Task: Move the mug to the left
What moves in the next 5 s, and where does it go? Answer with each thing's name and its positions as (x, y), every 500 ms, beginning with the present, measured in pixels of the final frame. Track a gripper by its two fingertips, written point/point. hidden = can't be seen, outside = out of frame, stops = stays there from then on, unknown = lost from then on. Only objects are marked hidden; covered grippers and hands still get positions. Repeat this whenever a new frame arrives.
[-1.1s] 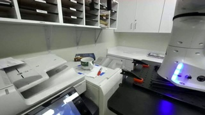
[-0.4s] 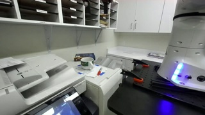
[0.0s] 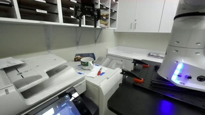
white and green mug: (87, 64) (87, 64) (87, 64) (87, 64) (87, 64) (87, 64) (87, 64) (86, 63) (83, 63) (82, 65) (85, 65)
gripper: (94, 27)/(81, 27) (90, 42)/(78, 42) (94, 48)/(84, 49) (94, 48)/(84, 50) (96, 52)/(86, 53) (95, 59)/(86, 60) (94, 61)/(86, 62) (93, 63)/(89, 64) (91, 63)/(90, 63) (90, 65)/(89, 65) (92, 64)/(91, 64)

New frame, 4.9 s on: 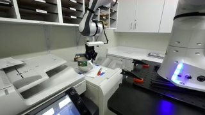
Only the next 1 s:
white and green mug: (85, 65) (86, 68) (86, 69)
gripper: (92, 64)/(91, 64) (93, 66)/(92, 67) (92, 68)/(92, 68)

